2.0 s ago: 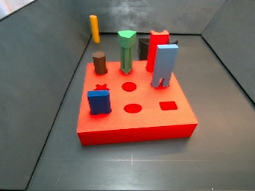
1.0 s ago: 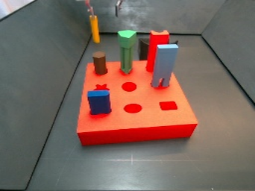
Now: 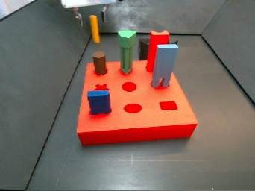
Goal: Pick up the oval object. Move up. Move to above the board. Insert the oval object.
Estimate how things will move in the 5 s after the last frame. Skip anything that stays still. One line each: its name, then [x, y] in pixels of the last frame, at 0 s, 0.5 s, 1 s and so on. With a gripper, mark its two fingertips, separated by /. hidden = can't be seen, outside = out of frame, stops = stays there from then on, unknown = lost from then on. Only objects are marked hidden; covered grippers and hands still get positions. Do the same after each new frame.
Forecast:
yellow oval peg: [95, 29] [95, 29] [94, 29] [94, 29] [93, 27] [92, 21] [89, 13] [86, 6] hidden hidden hidden
gripper: [103, 22]/[84, 25] [102, 24]/[83, 27] [98, 26]/[89, 27] [99, 26]/[90, 27] [98, 24]/[89, 26] [98, 17]/[88, 19] [94, 10]/[85, 11] [91, 0]/[81, 1] outside outside outside

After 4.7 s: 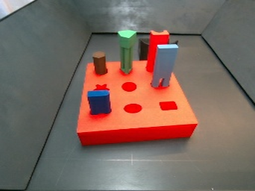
yellow oval peg: hidden hidden hidden hidden [119, 1] [118, 6] [117, 21] [117, 46] [122, 63] [135, 68] [149, 73]
gripper: outside outside outside outside outside outside [131, 6]/[111, 0] [126, 42]/[114, 33] [122, 69]/[119, 57] [131, 74]/[133, 62] [155, 76]/[158, 65]

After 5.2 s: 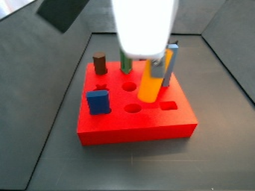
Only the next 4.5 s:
yellow oval peg: [154, 75] [132, 77] [136, 87] [134, 89] [132, 91] [132, 90] [134, 89] [135, 89] [132, 94] [130, 97]
gripper: [159, 77]/[161, 66] [137, 80]/[139, 68] [142, 89]/[142, 77] [135, 92]/[135, 81] [135, 94]/[135, 82] [138, 93]/[138, 81] [139, 91]/[139, 80] [140, 92]/[140, 79] [138, 97]/[138, 84] [130, 103]/[129, 90]

